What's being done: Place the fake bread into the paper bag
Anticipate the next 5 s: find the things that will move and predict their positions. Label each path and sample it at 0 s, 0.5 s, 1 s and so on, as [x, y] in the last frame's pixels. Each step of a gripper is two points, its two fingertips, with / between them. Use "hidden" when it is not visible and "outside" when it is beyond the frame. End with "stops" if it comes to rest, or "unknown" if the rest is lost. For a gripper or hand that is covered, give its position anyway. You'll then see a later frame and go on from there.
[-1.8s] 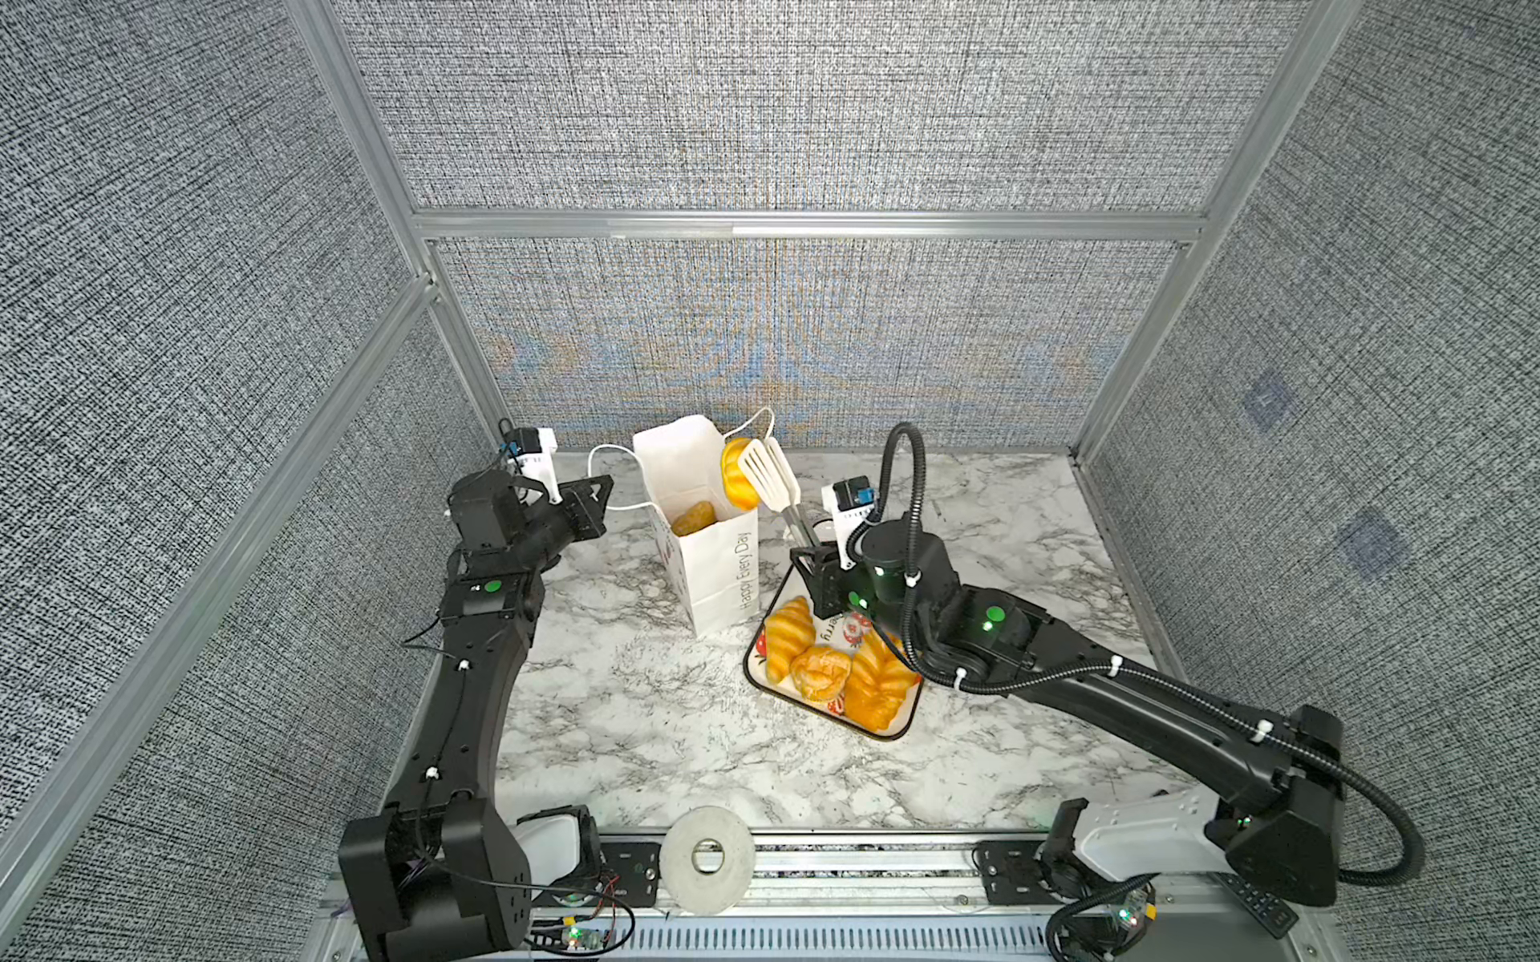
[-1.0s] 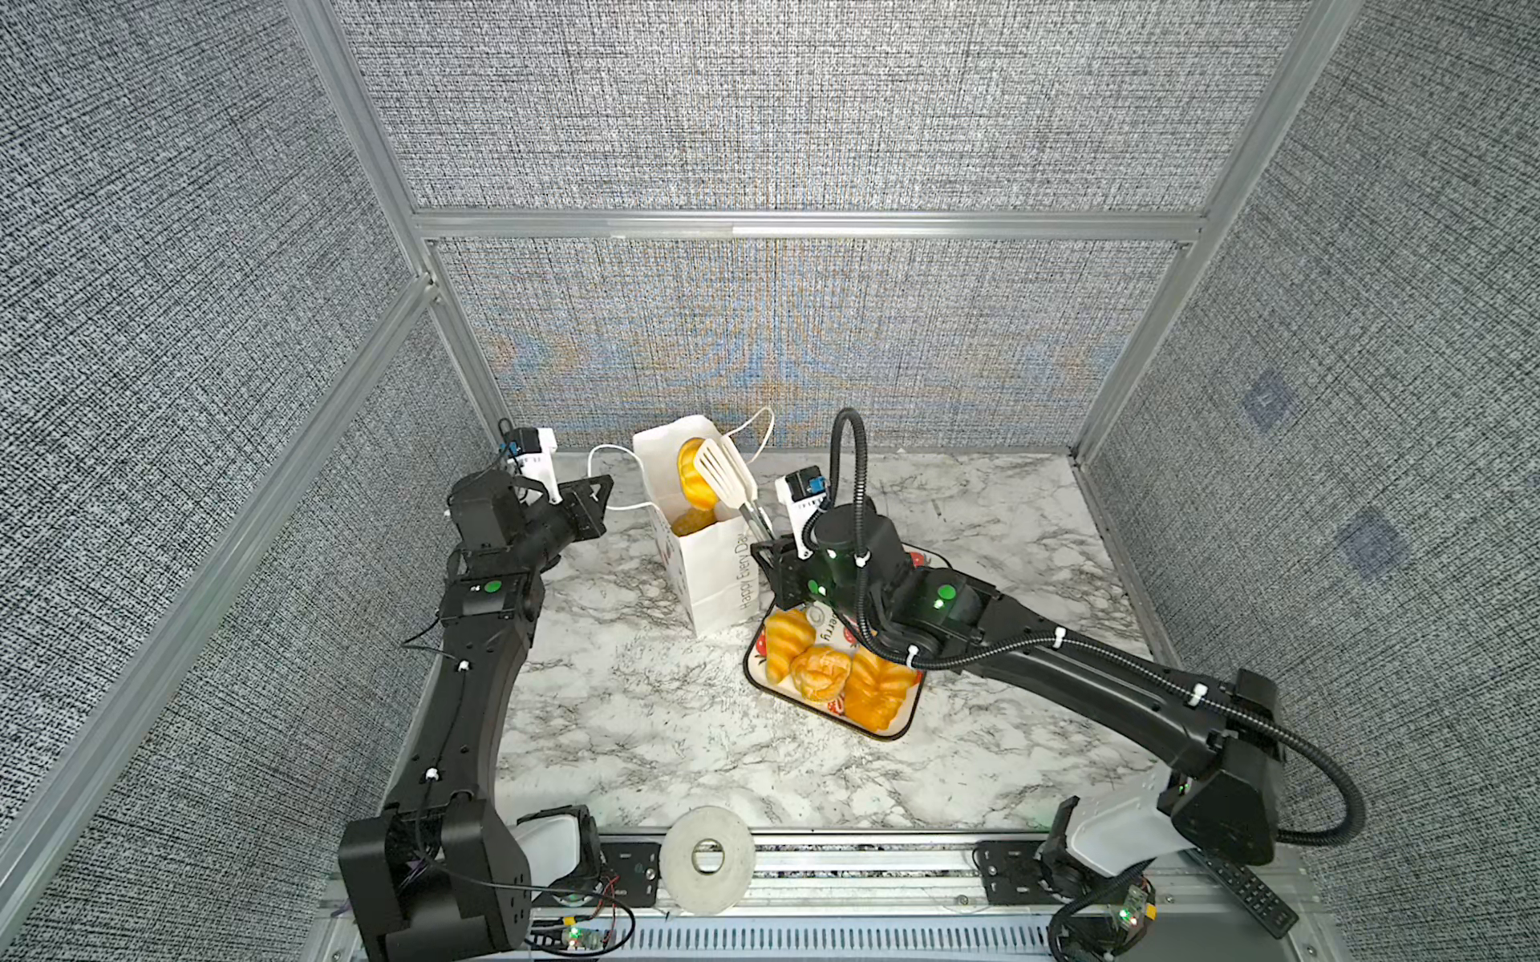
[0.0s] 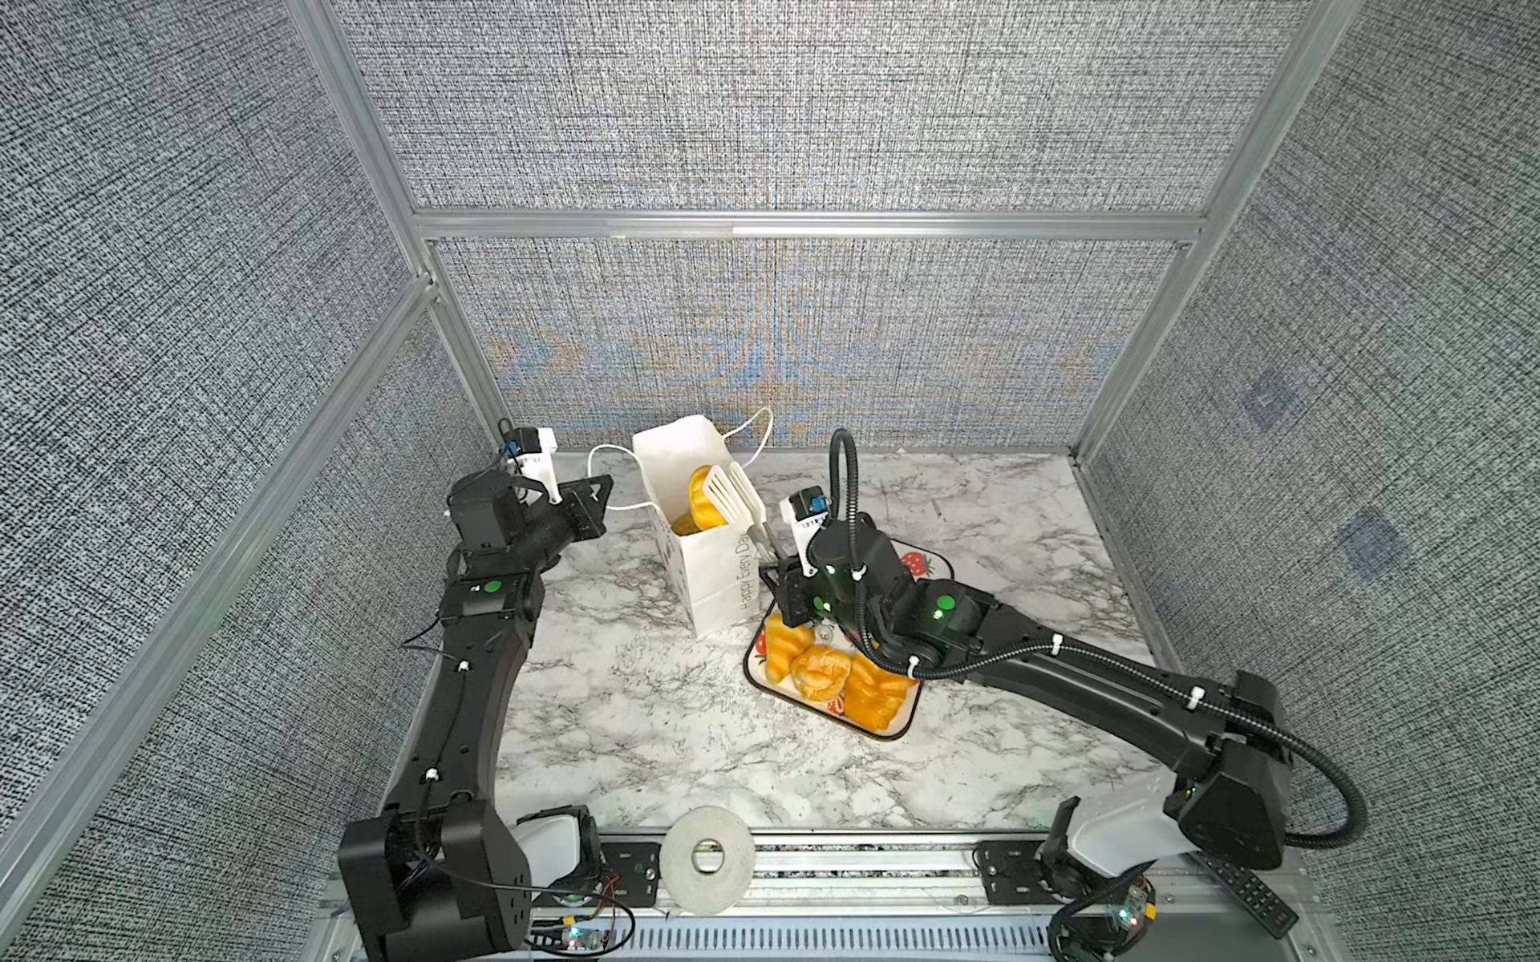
right gripper: [715, 474]/[734, 464] [707, 476]/[738, 464] [700, 478]/[745, 463] [714, 471]/[758, 455] [733, 476]/[780, 462] [759, 513]/[803, 498] [785, 551]/[826, 534] [793, 587]/[834, 571] [789, 621]/[833, 602] [784, 644]/[830, 616] [782, 656]/[832, 622]

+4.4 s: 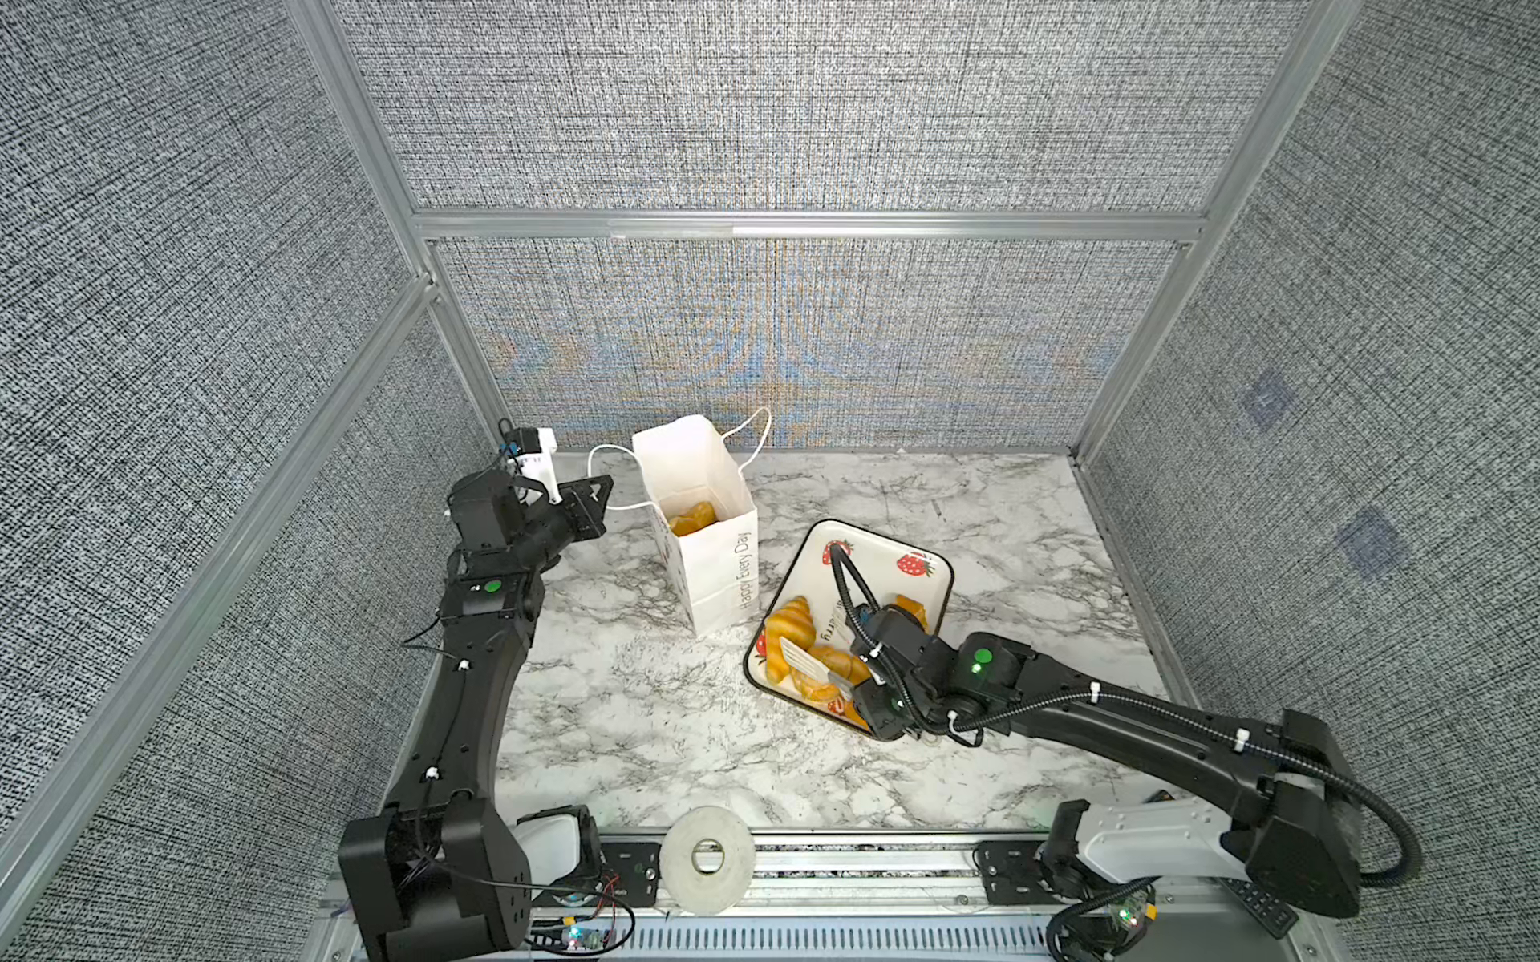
flat round pastry: [823, 673] [823, 672] [823, 670] [823, 669] [823, 669] [823, 667] [827, 647] [822, 613] [814, 577] [806, 542] [792, 513]
right gripper: [784, 642]/[830, 616] [783, 654]/[832, 621] [783, 660]/[831, 624] [784, 661]/[830, 625] [788, 661]/[826, 627] [795, 656]/[823, 632] [802, 633]/[834, 615] [800, 598]/[836, 581] [795, 561]/[834, 544] [789, 525]/[830, 509] [779, 496]/[820, 480]

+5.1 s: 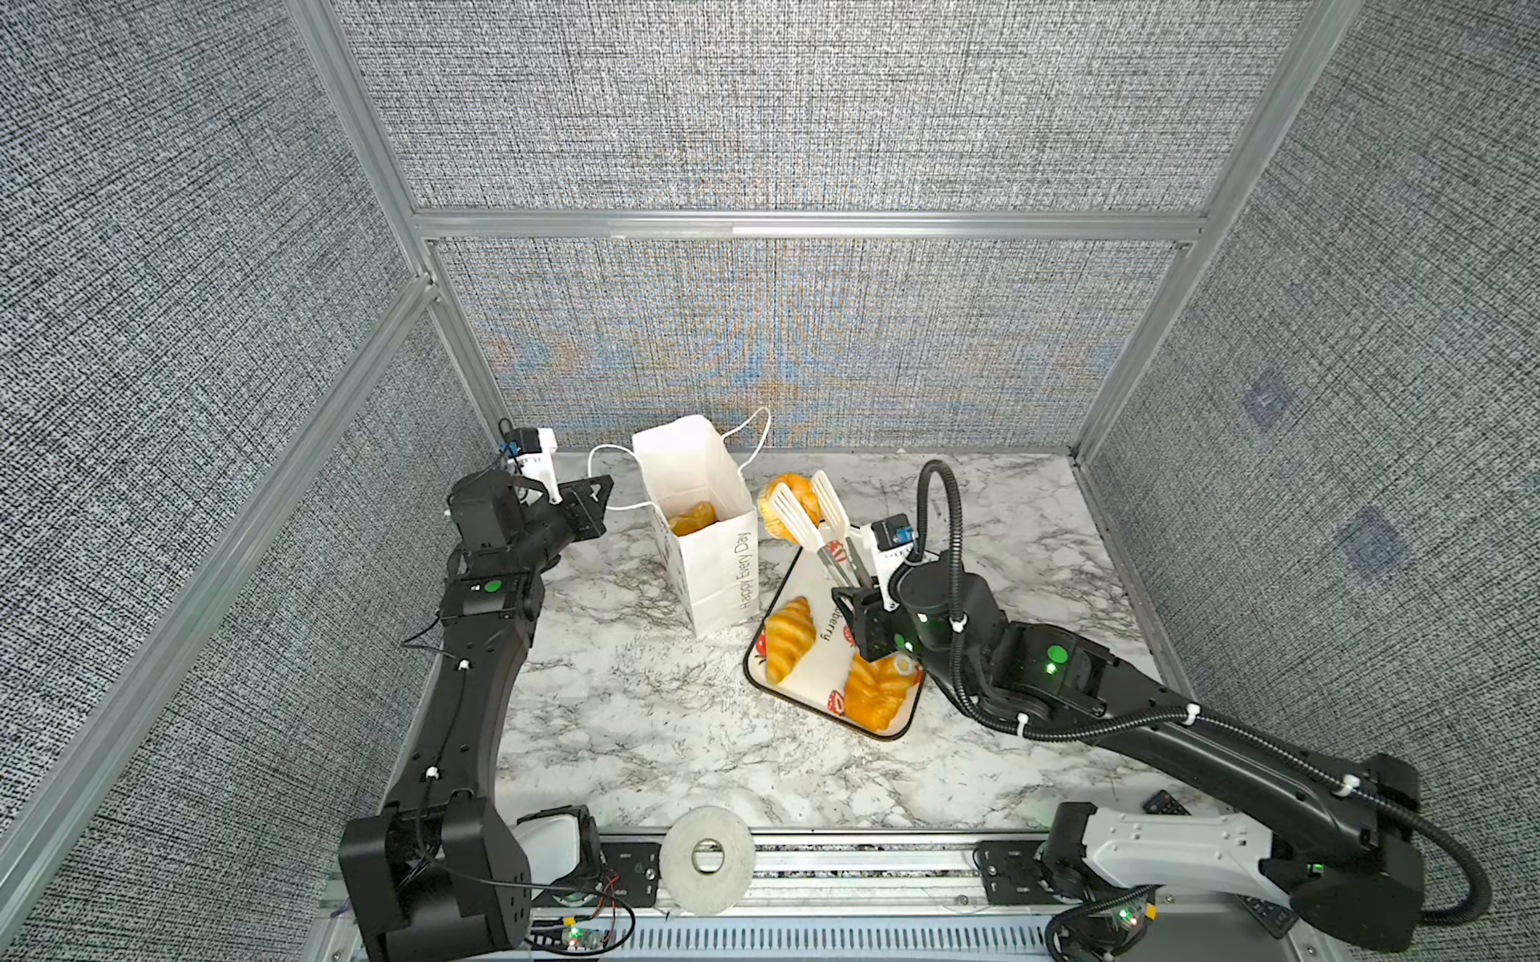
flat round pastry: [789, 507] [758, 476] [732, 470] [710, 460] [699, 447] [696, 447] [691, 457] hidden hidden hidden hidden
right gripper: [777, 491]/[818, 474] [746, 459]/[789, 443] [717, 452]/[759, 435] [693, 440]/[734, 424] [679, 423]/[722, 411] [673, 418]/[719, 408] [664, 422]/[719, 411] [678, 421]/[737, 409] [697, 419]/[760, 407] [717, 416]/[782, 404] [758, 445]/[823, 433]

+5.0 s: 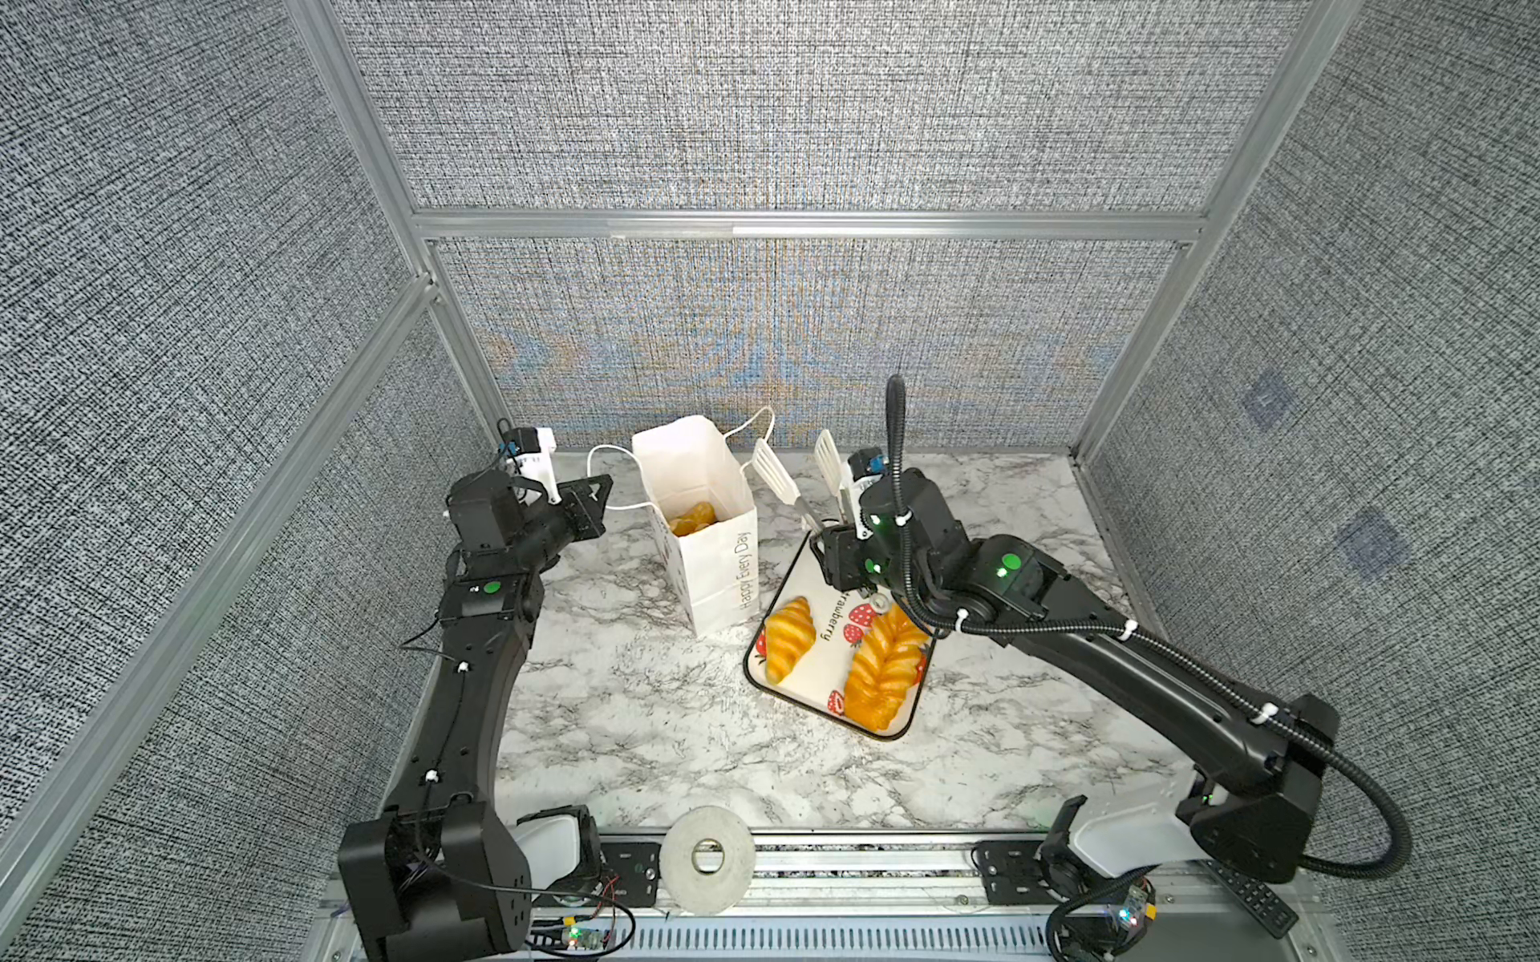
golden croissant: [787, 637] [787, 637] [787, 637] [787, 637] [787, 637] [787, 637] [787, 637] [787, 637] [787, 635] [797, 626] [822, 600]
right gripper: [758, 445]/[823, 433] [764, 488]/[826, 475] [771, 532]/[829, 518] [777, 575]/[833, 560] [768, 601]/[823, 582] [763, 606]/[818, 589] [763, 613]/[816, 594] [763, 617]/[814, 598] [769, 616]/[804, 601] [783, 608]/[809, 595] [812, 582]/[839, 570]

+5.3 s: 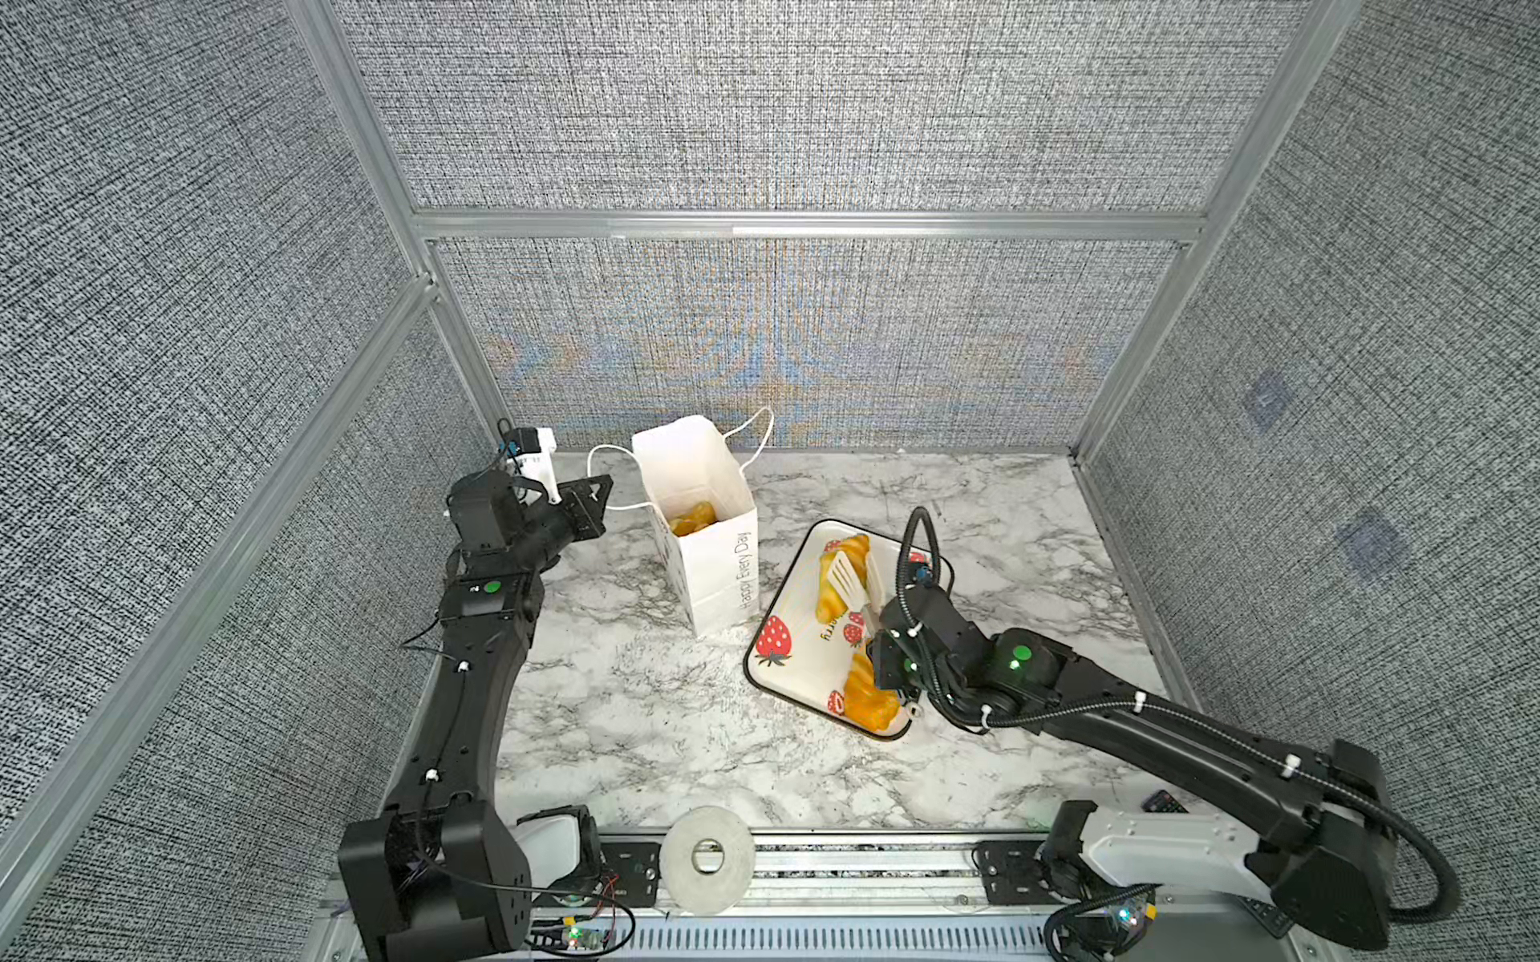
golden croissant: [842, 577] [869, 525] [860, 493] [830, 464] [785, 448] [739, 433] [706, 442] [686, 453] [689, 456] [690, 455] [692, 480]
right gripper: [835, 560]/[866, 548] [867, 513]/[900, 508] [855, 481]/[896, 476] [827, 454]/[866, 447] [782, 437]/[821, 429] [736, 421]/[775, 411] [700, 427]/[736, 416] [679, 436]/[712, 424] [678, 439]/[716, 428] [671, 436]/[719, 426] [674, 435]/[730, 423]

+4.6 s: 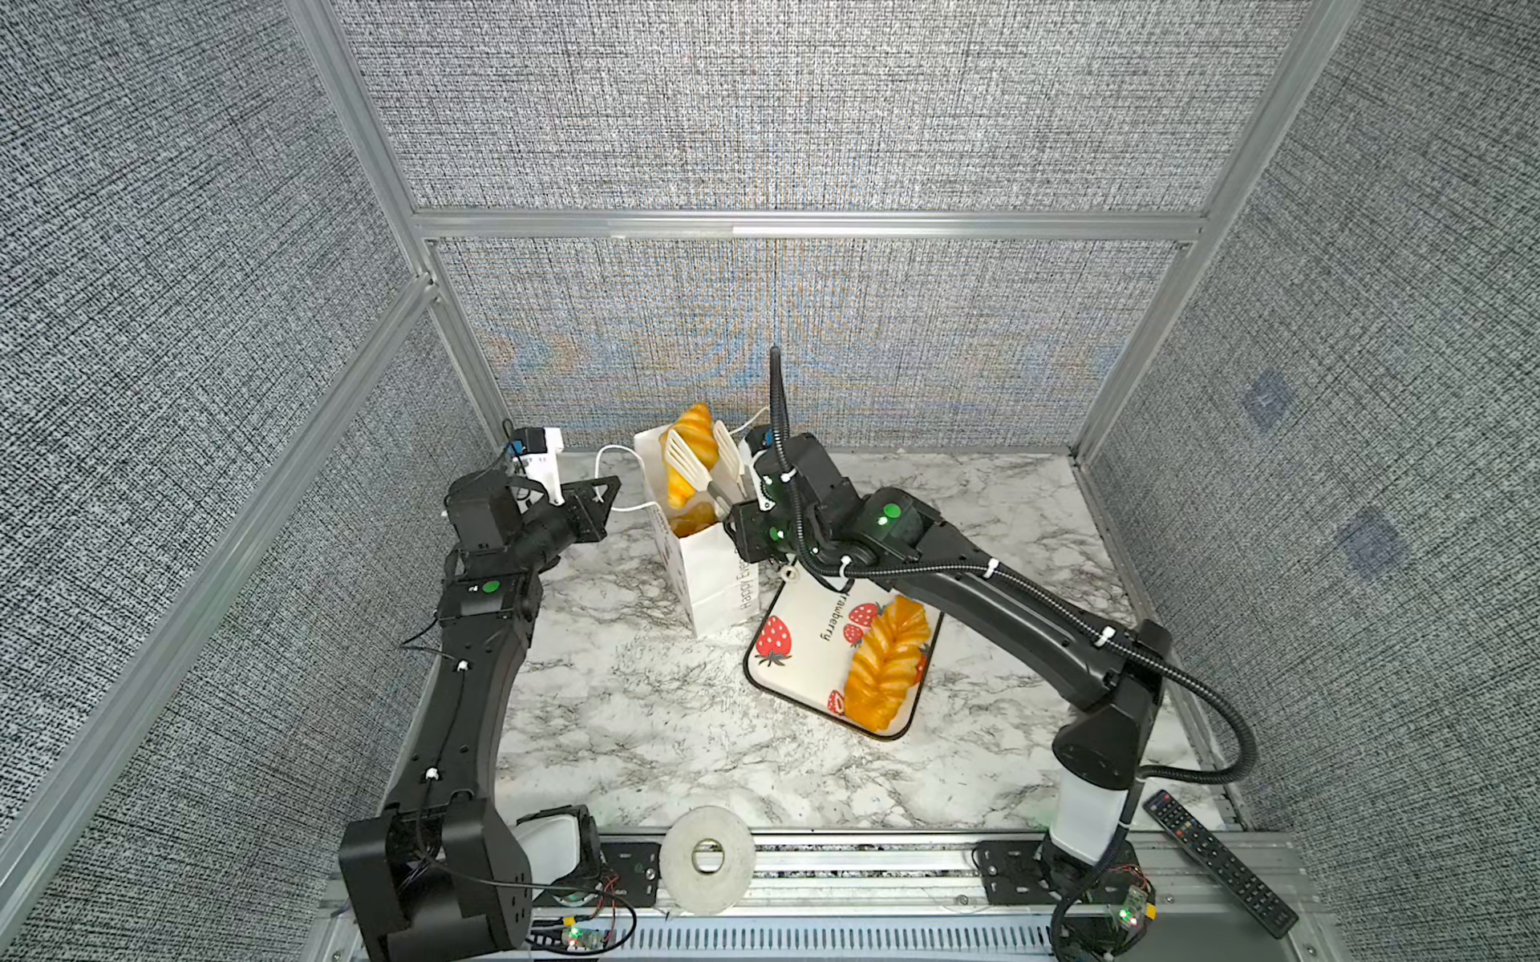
golden croissant: [691, 455] [692, 489] [693, 507] stops
right gripper: [669, 435]/[719, 426] [675, 435]/[734, 423] [701, 432]/[764, 419] [749, 426]/[814, 415] [799, 450]/[863, 447] [837, 500]/[910, 507] [900, 572]/[946, 572] [902, 599]/[943, 599] [903, 613]/[942, 612] [902, 623]/[940, 621] [901, 633]/[939, 630]

